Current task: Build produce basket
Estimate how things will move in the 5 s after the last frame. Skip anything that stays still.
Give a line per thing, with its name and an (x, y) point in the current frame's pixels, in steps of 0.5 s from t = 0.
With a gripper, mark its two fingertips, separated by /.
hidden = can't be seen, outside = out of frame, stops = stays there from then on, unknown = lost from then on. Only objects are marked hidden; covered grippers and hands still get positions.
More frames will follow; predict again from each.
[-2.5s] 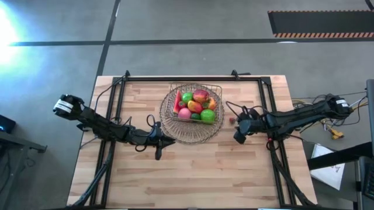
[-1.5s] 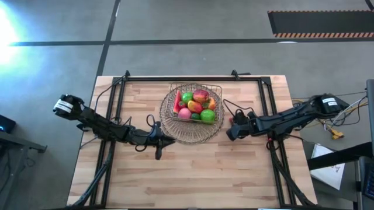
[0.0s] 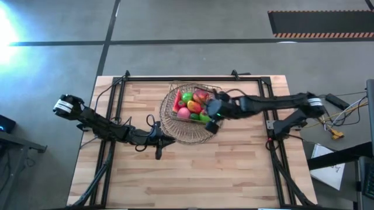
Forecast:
small red strawberry: (206, 107) hidden hidden hidden (199, 111) stops
robot's left gripper: (175, 140)/(175, 141) (175, 140)/(175, 141) (175, 140)/(175, 141) (175, 140)/(175, 141) (175, 140)/(175, 141) (175, 139)/(175, 141) (176, 134)/(176, 136) (176, 134)/(176, 135) (171, 130)/(171, 132) (158, 118)/(158, 118) (154, 108)/(154, 108)
robot's right gripper: (208, 112)/(208, 112) (199, 111)/(199, 111) (200, 111)/(200, 111) (202, 106)/(204, 102) (219, 122)/(219, 120) (229, 141)/(229, 140) (231, 131)/(231, 131) (233, 131)/(233, 131) (237, 133)/(237, 133) (236, 133)/(236, 133) (235, 128)/(235, 128)

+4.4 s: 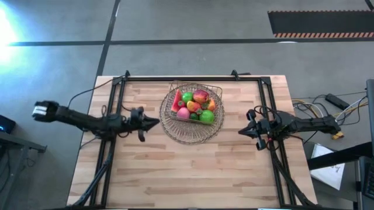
robot's left gripper: (160, 121)/(160, 122) (155, 108)/(155, 108) (151, 110)/(151, 110) (144, 111)/(144, 111) (148, 112)/(148, 112) (149, 117)/(149, 117) stops

